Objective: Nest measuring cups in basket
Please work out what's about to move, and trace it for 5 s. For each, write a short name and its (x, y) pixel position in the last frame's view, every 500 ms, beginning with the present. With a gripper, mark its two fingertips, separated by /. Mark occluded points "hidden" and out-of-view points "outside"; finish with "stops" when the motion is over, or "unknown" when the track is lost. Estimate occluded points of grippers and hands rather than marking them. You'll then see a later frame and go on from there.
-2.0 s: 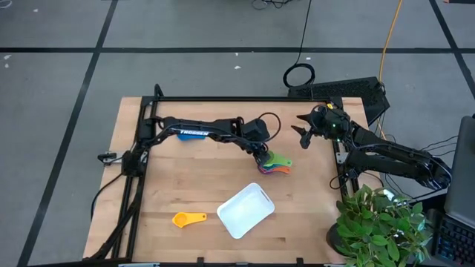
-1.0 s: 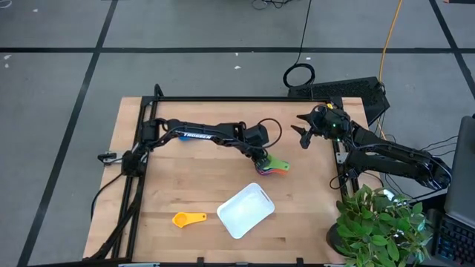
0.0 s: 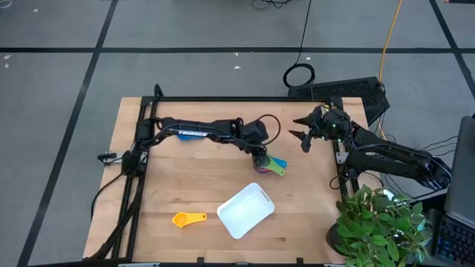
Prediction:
blue measuring cup: (189, 134) (189, 134) (189, 134) (189, 134) (194, 132) (210, 130) (229, 130) (237, 136) (246, 141) stops
robot's left gripper: (262, 150)/(266, 156) (221, 130)/(225, 137) (183, 124)/(189, 129) (177, 129)/(182, 133) (182, 135)/(182, 135) (205, 126)/(205, 126) (222, 127)/(222, 127) (234, 138)/(234, 138) (239, 139)/(239, 139) stops
robot's right gripper: (290, 130)/(293, 121) (289, 132)/(293, 123) (289, 132)/(292, 123) (289, 133)/(292, 124) (289, 133)/(292, 124) (279, 136)/(280, 125) (258, 138)/(258, 126) (257, 145)/(258, 129) (253, 149)/(254, 134) (253, 144)/(253, 136) (254, 144)/(254, 138)

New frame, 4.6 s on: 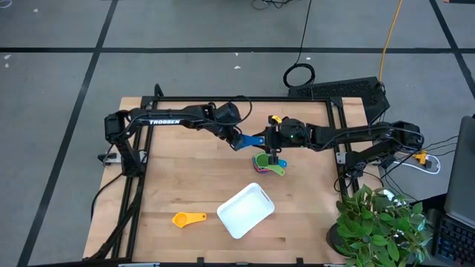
blue measuring cup: (247, 141) (250, 142) (255, 142) (265, 145) (271, 154) (271, 159) stops
robot's left gripper: (239, 139)/(239, 139) (238, 140)/(239, 141) (241, 140)/(242, 141) (242, 130)/(243, 132) (246, 136)/(247, 138) (240, 138)/(241, 140) (240, 138)/(241, 140) (209, 165)/(209, 168) (182, 200)/(183, 203) (179, 210)/(181, 212) (182, 215)/(183, 218)
robot's right gripper: (253, 143)/(253, 137) (255, 144)/(255, 138) (262, 144)/(262, 137) (272, 145)/(273, 139) (279, 157)/(280, 152) (279, 161)/(279, 156) (277, 166)/(278, 157) (279, 161)/(280, 149) (281, 155)/(282, 143) stops

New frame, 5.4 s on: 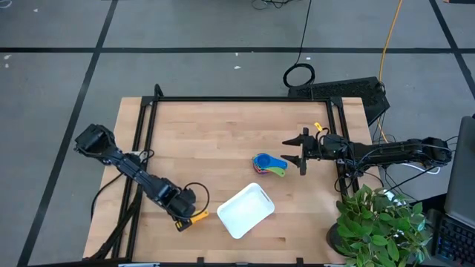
yellow measuring cup: (191, 219) (197, 194) (214, 162) (235, 154) (241, 151) (242, 151) (247, 150) (252, 148) (258, 146) (269, 154) (270, 159)
robot's left gripper: (182, 216)/(183, 217) (186, 193)/(186, 193) (206, 160)/(206, 160) (225, 152)/(225, 152) (231, 150)/(232, 150) (232, 150)/(232, 150) (232, 150)/(232, 150) (231, 146)/(232, 151) (235, 132)/(236, 139) (240, 134)/(241, 141) (240, 134)/(241, 141)
robot's right gripper: (281, 155)/(282, 143) (281, 156)/(283, 143) (280, 155)/(280, 142) (258, 155)/(256, 141) (249, 158)/(248, 145) (248, 154)/(247, 146) (249, 153)/(248, 147) (251, 153)/(250, 147) (266, 149)/(266, 143) (279, 159)/(279, 153) (278, 163)/(278, 157)

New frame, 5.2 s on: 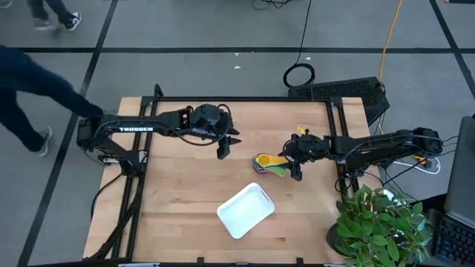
yellow measuring cup: (270, 160) (271, 160) (271, 160) (286, 162) (299, 164) (298, 164) (298, 163) (297, 158) (290, 141) (275, 132) (267, 132)
robot's left gripper: (240, 134)/(241, 141) (239, 135)/(241, 142) (239, 137)/(240, 145) (237, 139)/(238, 146) (237, 139)/(238, 146) (237, 139)/(238, 146) (238, 141)/(238, 148) (238, 141)/(238, 148) (240, 137)/(241, 144) (252, 131)/(253, 137) (257, 133)/(259, 138)
robot's right gripper: (278, 165)/(278, 156) (279, 165)/(279, 150) (276, 173)/(277, 158) (275, 173)/(275, 158) (290, 165)/(292, 150) (304, 164)/(307, 153) (306, 164)/(308, 158) (307, 160)/(307, 159) (305, 133)/(305, 133) (281, 123)/(281, 123) (274, 122)/(274, 122)

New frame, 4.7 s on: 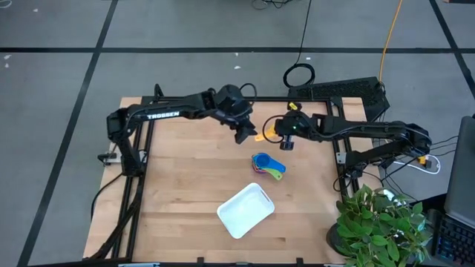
yellow measuring cup: (268, 133) (267, 132) (268, 131) (271, 122) (269, 105) (271, 113) (274, 116) (275, 125) (276, 146) (274, 156) (272, 163)
robot's left gripper: (255, 129)/(256, 134) (258, 133)/(260, 138) (259, 137)/(259, 137) (260, 130)/(260, 130) (259, 115)/(259, 115) (264, 126)/(264, 126) (267, 130)/(267, 130) (263, 128)/(264, 131) (245, 118)/(246, 125) (245, 120)/(246, 126) (248, 142)/(247, 150)
robot's right gripper: (277, 122)/(277, 122) (274, 121)/(274, 121) (272, 122)/(272, 122) (279, 117)/(284, 106) (284, 119)/(288, 107) (276, 123)/(276, 114) (271, 123)/(270, 119) (273, 124)/(273, 124) (281, 152)/(281, 152) (275, 165)/(275, 165) (276, 166)/(276, 166)

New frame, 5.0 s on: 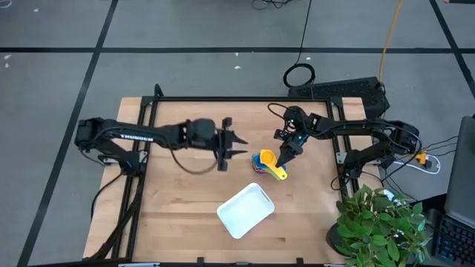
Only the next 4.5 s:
robot's left gripper: (248, 142)/(247, 150) (257, 150)/(255, 155) (267, 154)/(264, 157) (263, 157)/(263, 157) (262, 159)/(261, 159) (260, 165)/(260, 165) (260, 166)/(260, 166) (258, 165)/(257, 166) (260, 164)/(258, 166) (260, 158)/(257, 163)
robot's right gripper: (276, 166)/(276, 166) (275, 165)/(275, 165) (275, 164)/(275, 164) (273, 161)/(273, 161) (274, 153)/(272, 154) (279, 124)/(277, 120) (288, 115)/(290, 109) (288, 117)/(290, 110) (288, 117)/(290, 110) (287, 123)/(288, 116)

